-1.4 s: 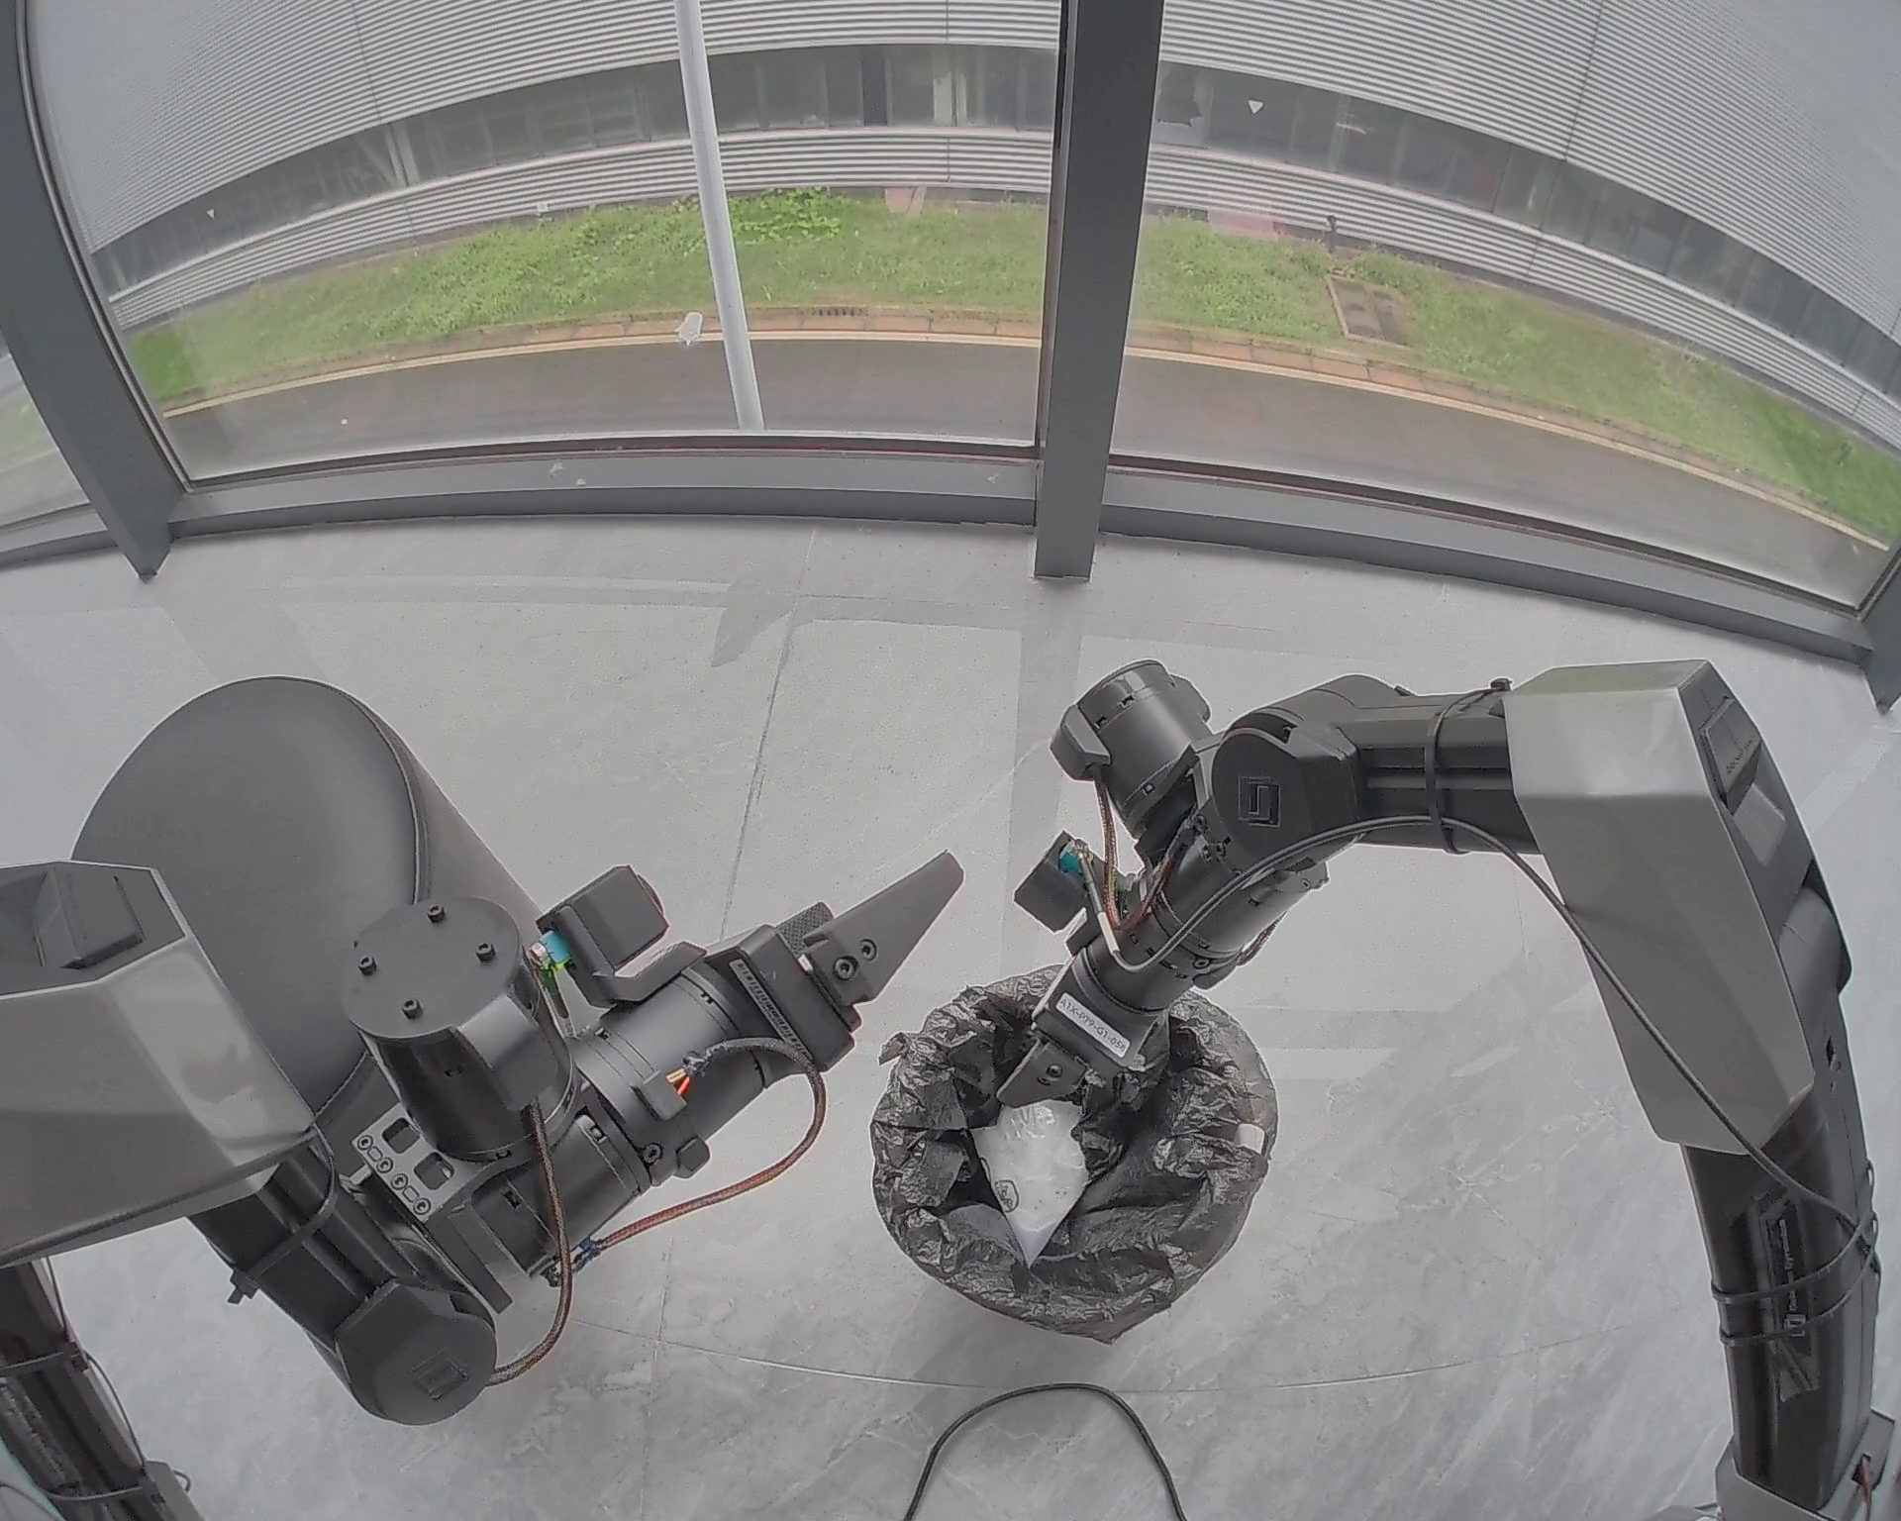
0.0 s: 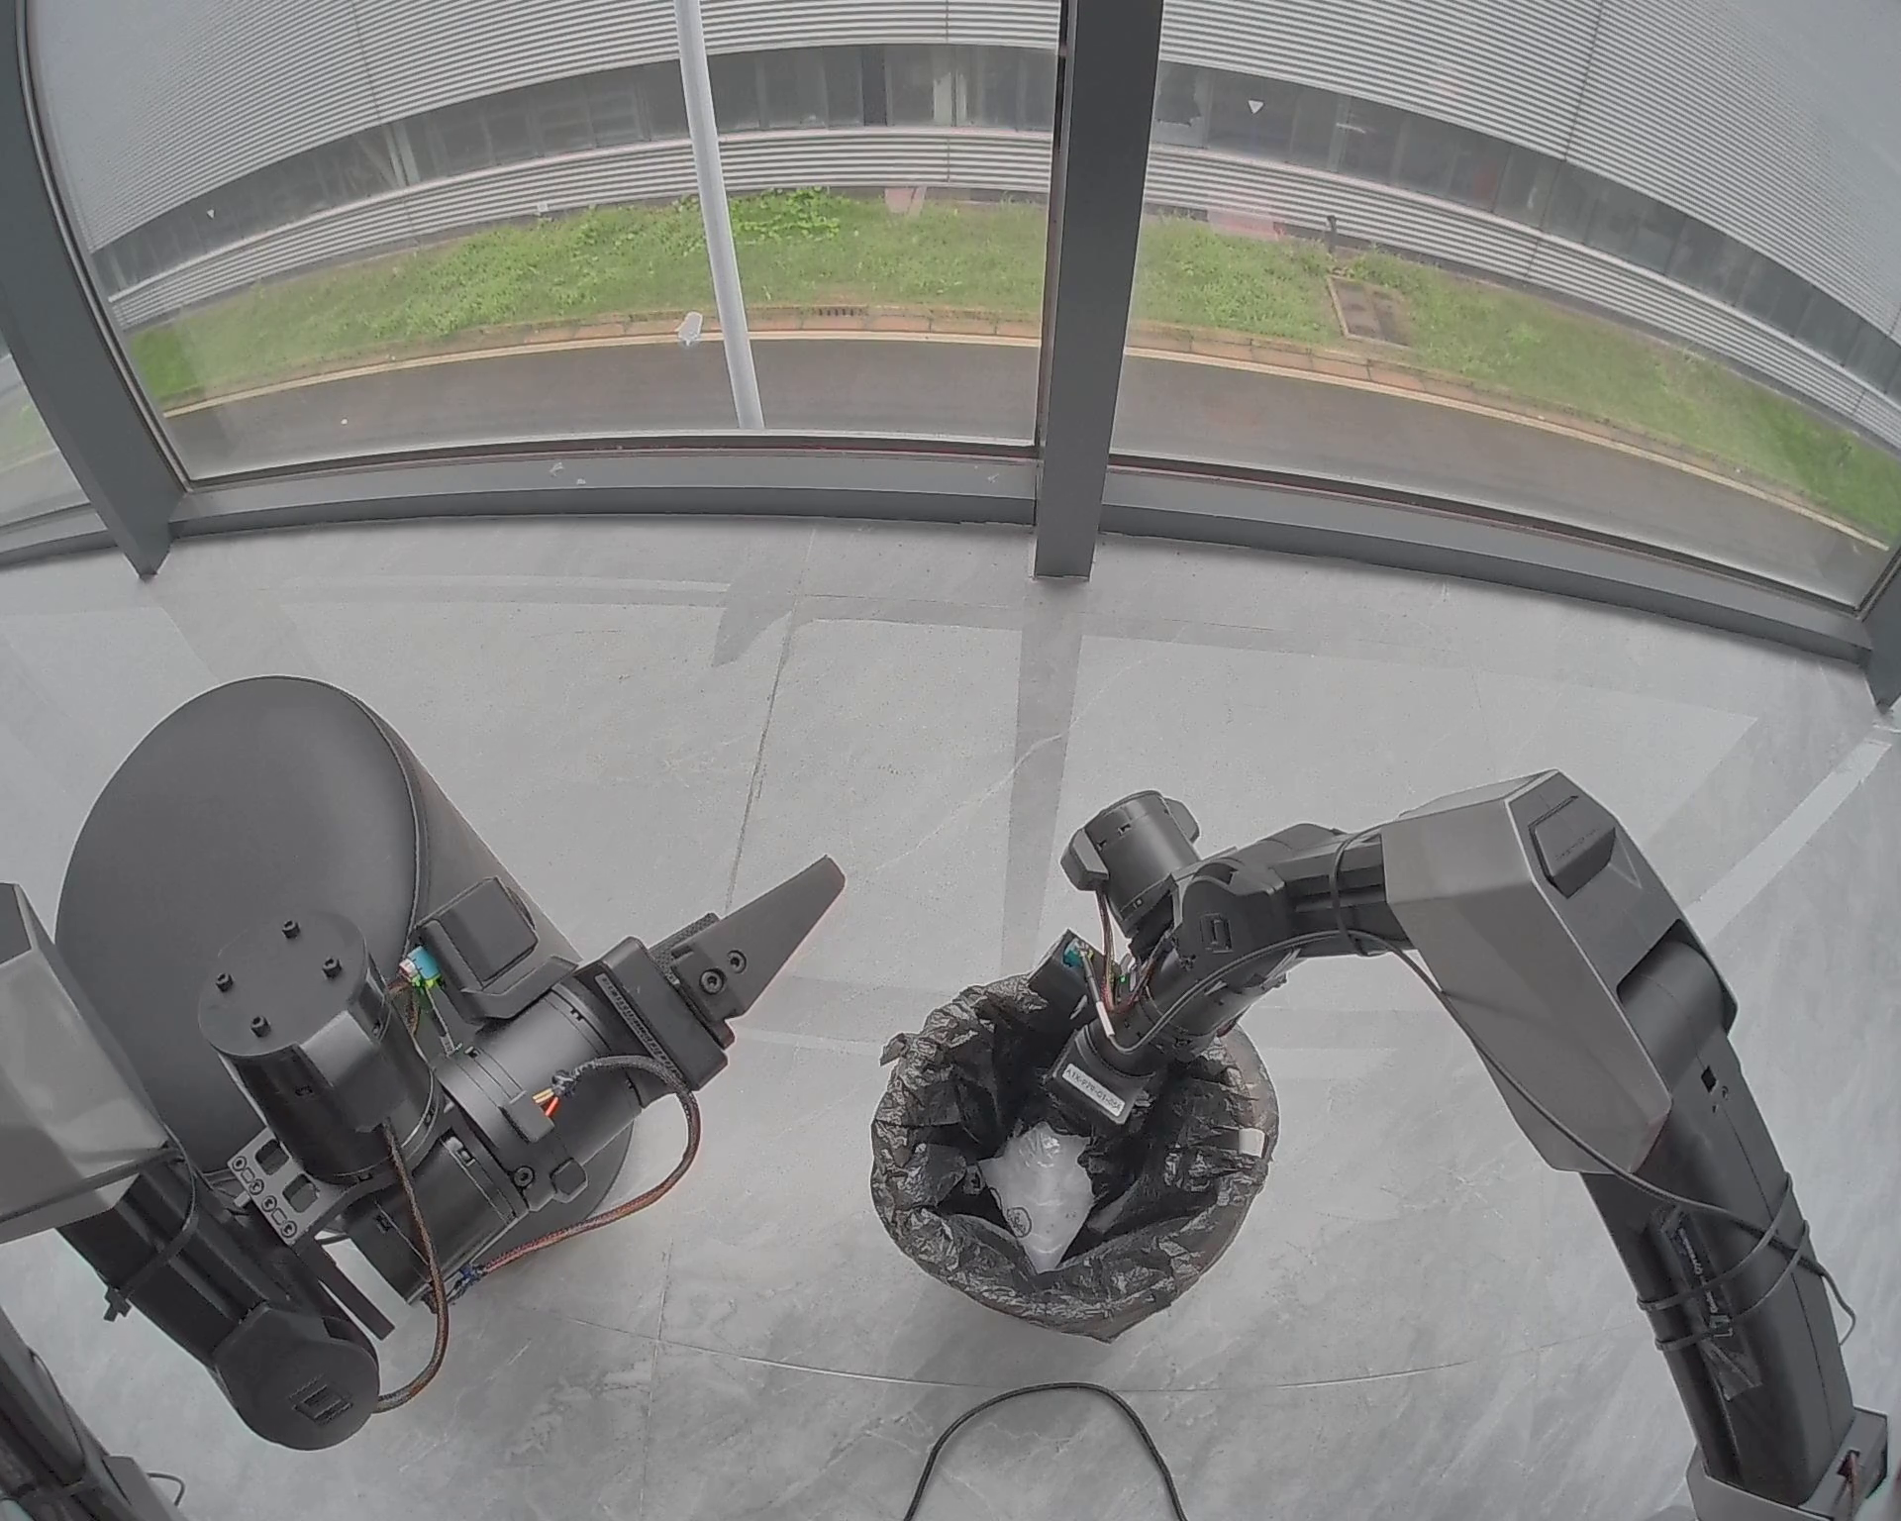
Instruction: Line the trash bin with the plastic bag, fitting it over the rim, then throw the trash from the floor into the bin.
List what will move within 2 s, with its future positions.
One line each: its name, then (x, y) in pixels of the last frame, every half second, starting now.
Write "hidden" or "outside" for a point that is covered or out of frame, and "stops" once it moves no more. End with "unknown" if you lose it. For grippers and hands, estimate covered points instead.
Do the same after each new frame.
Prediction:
robot's left gripper: (733, 931) (673, 965) (439, 956) (293, 1035) (177, 1222)
robot's right gripper: (1074, 1063) (1315, 1000) (1877, 748) outside outside

